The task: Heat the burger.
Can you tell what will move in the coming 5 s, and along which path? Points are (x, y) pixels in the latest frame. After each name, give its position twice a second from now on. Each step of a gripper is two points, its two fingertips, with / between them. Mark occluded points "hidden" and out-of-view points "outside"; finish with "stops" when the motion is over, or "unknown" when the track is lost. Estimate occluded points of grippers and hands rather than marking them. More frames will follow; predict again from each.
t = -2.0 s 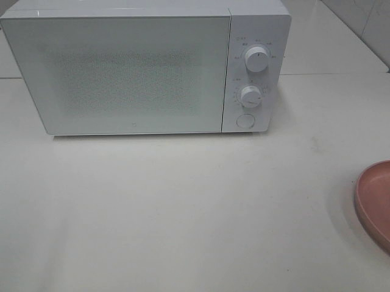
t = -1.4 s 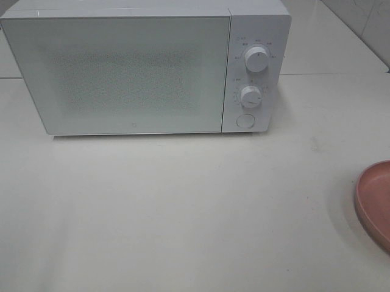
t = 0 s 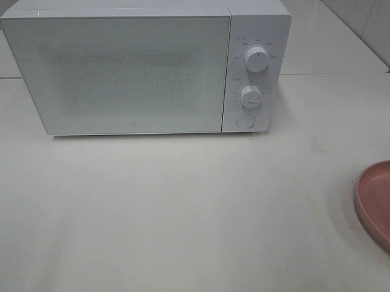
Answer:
black robot gripper: outside outside (374, 61)/(376, 56) (365, 73)/(369, 67) (349, 88)/(353, 82) (299, 120)/(302, 114) (255, 134)/(259, 130) (251, 128)/(254, 123) (265, 131)/(267, 126) (277, 145)/(280, 140) (269, 143)/(271, 138)

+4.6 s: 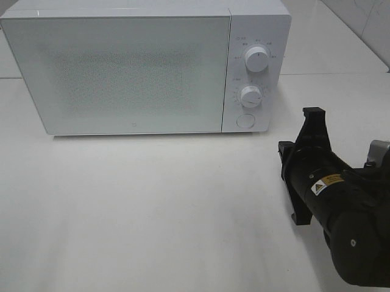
white microwave door: (124, 75) (124, 75) (124, 75) (124, 75) (124, 75) (124, 75) (124, 75) (122, 82) (120, 89) (91, 117) (47, 151)
black robot gripper: (280, 148)/(282, 143) (266, 142)/(268, 137) (253, 136)/(254, 131) (249, 128)/(250, 123) (246, 125)/(247, 121) (244, 125)/(245, 120) (243, 124)/(245, 119) (243, 123)/(244, 119) stops

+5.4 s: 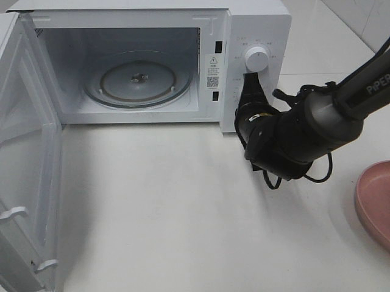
black robot gripper: (242, 118)/(243, 113) (235, 134)/(236, 129) (220, 161)/(222, 158) (219, 191)/(223, 189) (248, 213)/(252, 211) (286, 219)/(290, 217) (325, 209)/(344, 205) (341, 202)/(377, 195) (342, 202)/(388, 196) (336, 212)/(389, 204) (334, 219)/(384, 212)

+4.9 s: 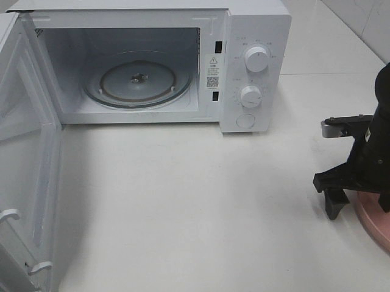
pink plate: (377, 204) (377, 204) (378, 204) (379, 204) (379, 203) (380, 201) (382, 199) (383, 198) hidden hidden hidden
black robot gripper: (331, 219)/(386, 212) (342, 221)/(377, 216) (355, 221)/(370, 216) (360, 220)/(368, 215) (359, 217)/(368, 212) (361, 214)/(370, 207) (366, 214)/(375, 208) (373, 221)/(381, 215) (380, 237)/(388, 231) (378, 253)/(386, 247) (375, 242)/(382, 238)

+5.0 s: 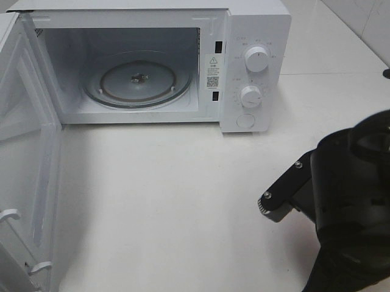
pink plate: hidden hidden hidden (329, 192) (295, 191) (262, 191) (230, 192) (207, 191) (199, 180) (192, 169) (173, 158)
burger: hidden hidden hidden (336, 158) (295, 156) (253, 154) (217, 154) (192, 155) (185, 143) (179, 132) (161, 122)
black robot gripper: (375, 242)/(382, 238) (362, 221)/(367, 221) (348, 200)/(353, 204) (335, 179)/(338, 186) (305, 176)/(308, 184) (274, 173)/(277, 181) (248, 172)/(250, 181) (231, 170)/(233, 178) (223, 151)/(225, 161) (215, 133)/(217, 143) (197, 120)/(199, 130)

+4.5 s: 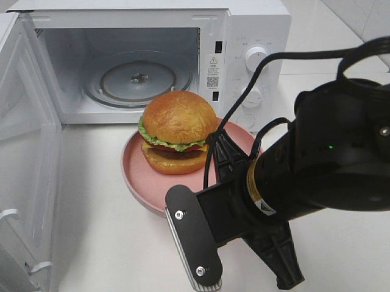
pink plate: (192, 169) (173, 158) (154, 148) (140, 139) (132, 133) (122, 123) (123, 110) (125, 100) (122, 95) (119, 92) (118, 84)
burger: (179, 132) (161, 122) (143, 112) (129, 105) (123, 101) (116, 93) (117, 81) (118, 70) (114, 64) (112, 62) (112, 56)
black robot gripper: (215, 133)/(217, 143) (197, 120)/(199, 130) (179, 106)/(181, 117) (164, 97)/(166, 107) (153, 92)/(156, 102) (141, 85)/(143, 95) (139, 74)/(141, 83) (140, 66)/(141, 75) (135, 63)/(137, 71) (132, 60)/(134, 69) (130, 55)/(132, 63)

